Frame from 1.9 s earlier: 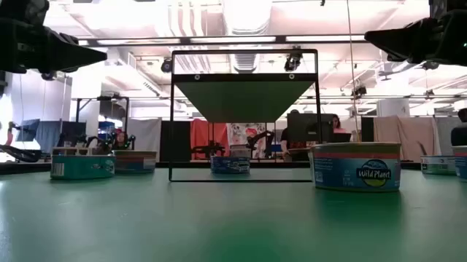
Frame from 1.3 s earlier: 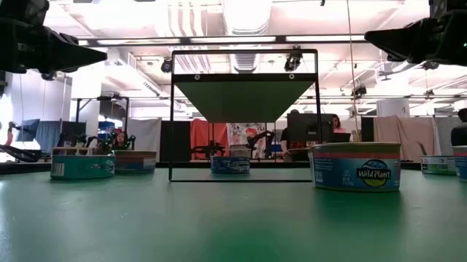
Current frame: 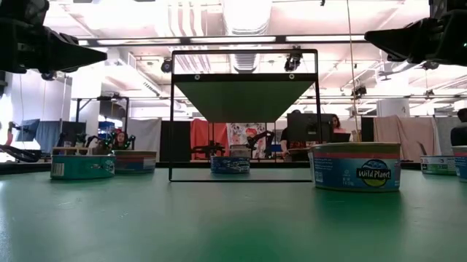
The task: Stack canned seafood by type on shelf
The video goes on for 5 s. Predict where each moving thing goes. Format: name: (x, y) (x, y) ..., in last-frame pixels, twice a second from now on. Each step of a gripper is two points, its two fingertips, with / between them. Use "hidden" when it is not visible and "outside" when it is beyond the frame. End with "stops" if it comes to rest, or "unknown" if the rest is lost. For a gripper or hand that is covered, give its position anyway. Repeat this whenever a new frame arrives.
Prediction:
robot's left gripper: (105, 55)/(105, 55) (105, 55)/(105, 55) (104, 55)/(104, 55) (105, 55)/(105, 55) (103, 36)/(103, 36) (101, 8)/(101, 8) (104, 12)/(104, 12) outside outside outside (154, 0)/(154, 0)
robot's right gripper: (360, 48)/(360, 48) (360, 48)/(360, 48) (360, 48)/(360, 48) (360, 48)/(360, 48) (360, 48)/(360, 48) (352, 44)/(352, 45) (344, 53)/(344, 54) (362, 40)/(362, 41) (399, 22)/(399, 23) (386, 34)/(386, 35) (370, 68)/(369, 68)

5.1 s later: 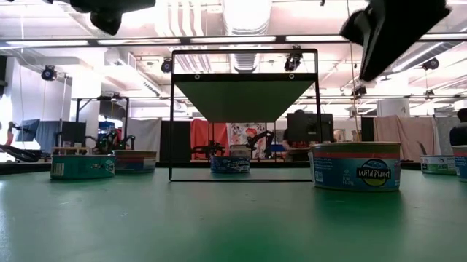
blue Wild Planet tuna can: (355, 167) (355, 167) (355, 167) (355, 167) (364, 167) (375, 168) (385, 169) stops
robot's left gripper: (154, 3)/(154, 3) (154, 17)/(154, 17) (156, 18)/(156, 18) (159, 13)/(159, 13) stops
robot's right gripper: (367, 82)/(367, 82) (377, 112)/(377, 112) (361, 128)/(361, 128) (346, 136)/(346, 136) (369, 144)/(369, 144) (400, 142)/(399, 142) (394, 92)/(394, 92) (400, 88)/(400, 89) (397, 110)/(396, 110) (386, 120)/(381, 125) (386, 134)/(379, 141)

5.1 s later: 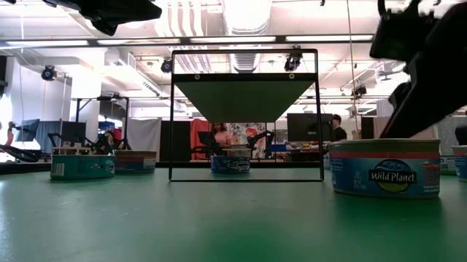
blue Wild Planet tuna can: (385, 169) (382, 169) (391, 169) (398, 164) (391, 163) (384, 168) (384, 168) (384, 168) (384, 168) (385, 168) (382, 163)
robot's right gripper: (387, 143)/(380, 150) (387, 153)/(383, 162) (384, 156)/(384, 156) (376, 134)/(376, 134) (359, 107)/(359, 107) (381, 113)/(380, 114) (390, 121)/(373, 129) (379, 128)/(365, 144) (382, 150)/(370, 166) (380, 168)/(378, 171) (366, 157)/(366, 157)

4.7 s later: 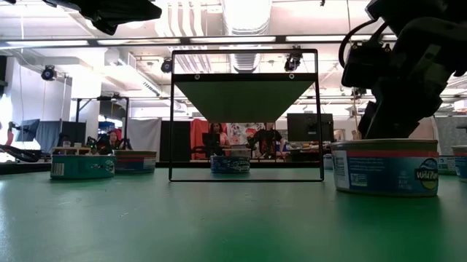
blue Wild Planet tuna can: (385, 168) (380, 160) (376, 152) (371, 152) (367, 162) (366, 167) (366, 167) (366, 167) (366, 167) (360, 167) (355, 167)
robot's right gripper: (378, 170)/(378, 171) (359, 149)/(359, 149) (354, 127)/(354, 127) (359, 89)/(359, 89) (352, 93)/(351, 94) (377, 133)/(378, 136) (362, 116)/(356, 123) (363, 110)/(355, 122) (368, 123)/(353, 132) (370, 143)/(348, 146) (364, 143)/(340, 142)

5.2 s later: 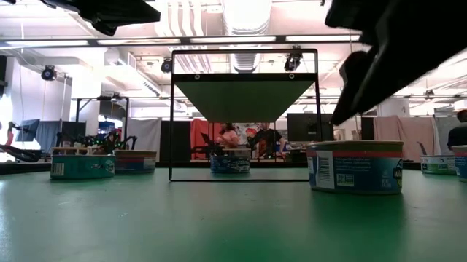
blue Wild Planet tuna can: (355, 167) (355, 167) (355, 167) (355, 167) (355, 167) (353, 160) (353, 165) (370, 168) (379, 168) stops
robot's right gripper: (357, 110)/(337, 122) (379, 94)/(346, 118) (375, 120)/(342, 132) (374, 127)/(340, 136) (351, 126)/(328, 129) (362, 148)/(336, 144) (373, 162)/(342, 155) (405, 145)/(357, 150) (393, 129)/(354, 136) (379, 121)/(350, 135) (393, 113)/(348, 113)

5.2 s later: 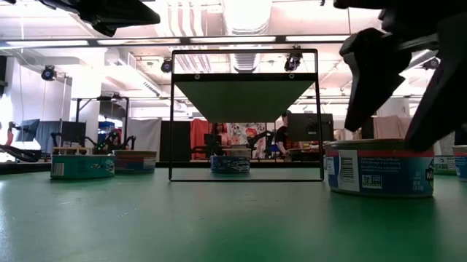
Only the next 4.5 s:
blue Wild Planet tuna can: (379, 168) (379, 168) (377, 168) (372, 167) (369, 166) (367, 166) (372, 167) (372, 167) (375, 166) (377, 166)
robot's right gripper: (405, 142)/(352, 127) (418, 173)/(361, 144) (401, 156)/(359, 132) (404, 176)/(365, 151) (392, 179)/(362, 153) (393, 180)/(366, 157) (392, 171)/(382, 165) (391, 169)/(391, 169) (394, 140)/(394, 140) (400, 115)/(400, 115)

